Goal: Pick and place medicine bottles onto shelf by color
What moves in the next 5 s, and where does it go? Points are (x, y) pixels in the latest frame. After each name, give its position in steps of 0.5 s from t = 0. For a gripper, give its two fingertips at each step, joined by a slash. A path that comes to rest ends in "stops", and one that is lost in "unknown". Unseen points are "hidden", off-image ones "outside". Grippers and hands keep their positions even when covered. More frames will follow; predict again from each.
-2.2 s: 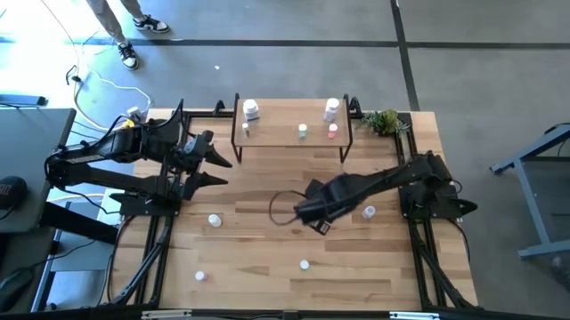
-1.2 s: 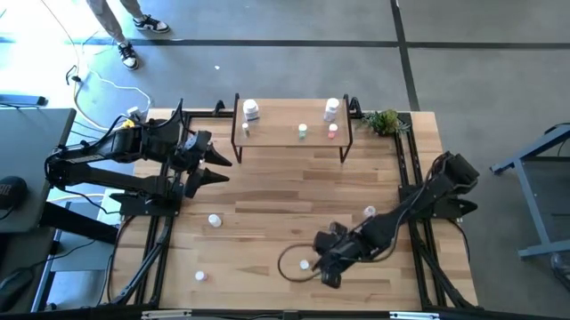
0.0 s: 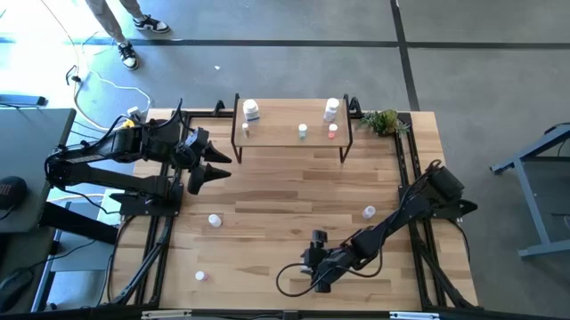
small green bottle with white cap: (305, 266) (302, 263) (297, 255) (283, 219) (292, 157) (309, 103) (312, 88) (299, 103) (302, 107) (305, 110) (306, 112)
robot's left gripper: (232, 162)/(231, 174) (232, 162)/(231, 174) (232, 162)/(231, 174) (232, 158)/(232, 171) (231, 155)/(232, 168) (227, 122)/(234, 134) (224, 110)/(232, 120) stops
robot's right gripper: (301, 272)/(301, 259) (300, 267)/(301, 261) (291, 260)/(292, 254) (279, 223)/(281, 218) (289, 153)/(292, 149) (310, 98)/(314, 95) (309, 86)/(312, 82) (296, 102)/(299, 98) (299, 108)/(302, 103) (301, 112)/(304, 108) (304, 115)/(306, 111)

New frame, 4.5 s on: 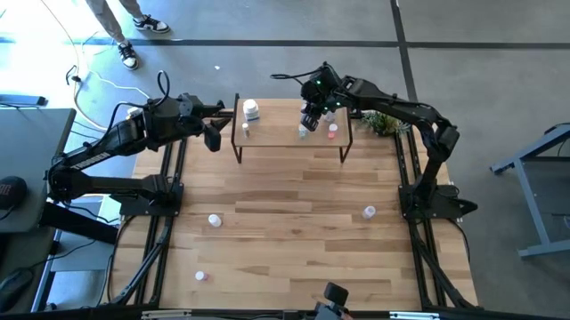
robot's left gripper: (222, 108)/(231, 118) (222, 108)/(231, 118) (222, 108)/(231, 118) (222, 109)/(231, 119) (222, 125)/(230, 135) (214, 157)/(219, 170) (210, 184)/(211, 198) (211, 200)/(212, 214) (212, 205)/(214, 219) (213, 209)/(215, 223) (214, 211)/(216, 225)
robot's right gripper: (301, 112)/(304, 108) (304, 115)/(306, 111) (304, 115)/(307, 109) (304, 113)/(308, 106) (305, 109)/(311, 103) (301, 123)/(307, 118) (302, 153)/(308, 148) (302, 168)/(308, 162) stops

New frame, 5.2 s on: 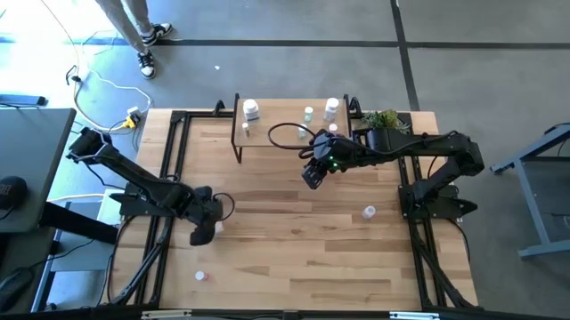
white medicine bottle: (216, 225) hidden hidden hidden hidden hidden hidden (257, 203) (264, 188) (276, 163) (275, 148)
robot's left gripper: (214, 214)/(213, 229) (217, 222)/(211, 236) (221, 221)/(213, 234) (220, 215)/(208, 225) (222, 217)/(212, 225) (219, 220)/(213, 225) (228, 224)/(223, 231) (256, 209)/(255, 218) (277, 185)/(278, 194) (281, 159)/(283, 167) (281, 146)/(284, 154)
robot's right gripper: (305, 168)/(312, 161) (305, 167)/(311, 161) (305, 166)/(311, 160) (304, 166)/(311, 160) (304, 166)/(311, 160) (304, 166)/(310, 161) (299, 178)/(305, 171) (299, 182)/(304, 175) (289, 171)/(293, 160) (282, 164)/(281, 149) (277, 157)/(275, 142)

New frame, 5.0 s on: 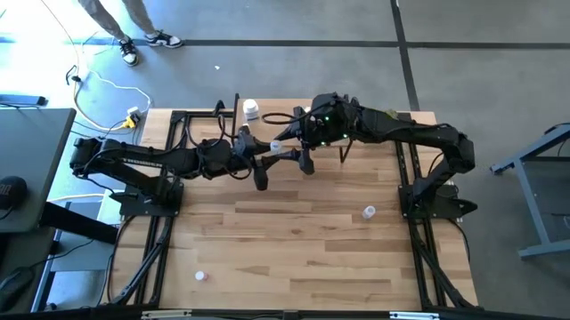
white medicine bottle: (275, 148) (275, 148) (276, 145) (278, 135) (280, 115) (272, 123) (270, 129) stops
robot's left gripper: (281, 146)/(284, 154) (281, 145)/(284, 153) (280, 144)/(285, 154) (264, 133)/(271, 147) (245, 124)/(251, 139) (239, 126)/(245, 141) stops
robot's right gripper: (277, 157)/(275, 142) (275, 154)/(274, 145) (275, 150)/(275, 143) (275, 139)/(277, 132) (276, 110)/(282, 106) (267, 123)/(272, 119) (266, 127)/(271, 123) (268, 130)/(273, 126) (268, 129)/(273, 125) (266, 125)/(276, 118) (272, 129)/(282, 120)

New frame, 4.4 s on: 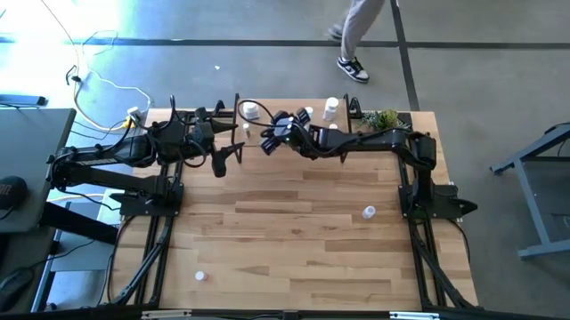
robot's left gripper: (239, 126)/(245, 142) (238, 128)/(244, 144) (236, 128)/(242, 144) (236, 128)/(242, 144) (235, 129)/(242, 142) (235, 135)/(242, 145) (244, 158)/(250, 169) (252, 186)/(257, 198) (252, 196)/(257, 209) stops
robot's right gripper: (266, 126)/(276, 119) (269, 126)/(278, 118) (296, 146)/(305, 137) (325, 159)/(333, 148) (358, 170)/(368, 160) (372, 181)/(382, 171) (377, 194)/(386, 185) (373, 207)/(383, 199) (369, 213)/(379, 206) (365, 215)/(375, 207) (365, 215)/(370, 211)

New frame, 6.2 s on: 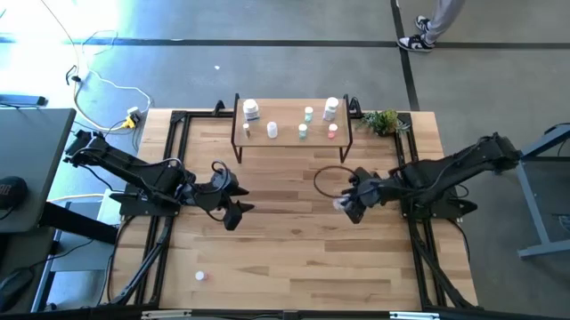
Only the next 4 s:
white medicine bottle: (341, 203) (330, 169) (319, 135) (308, 119) (298, 114) (288, 109) (291, 110) hidden hidden
robot's left gripper: (250, 194)/(255, 206) (247, 174)/(252, 187) (245, 164)/(249, 176) (237, 149)/(241, 162) (229, 144)/(234, 158) (225, 136)/(230, 149) stops
robot's right gripper: (342, 204)/(346, 199) (330, 173)/(334, 168) (317, 137)/(322, 133) (310, 109)/(315, 105) (296, 86)/(301, 82) (284, 105)/(289, 101) (291, 120)/(295, 116) (289, 124)/(293, 119) (288, 129)/(291, 124)

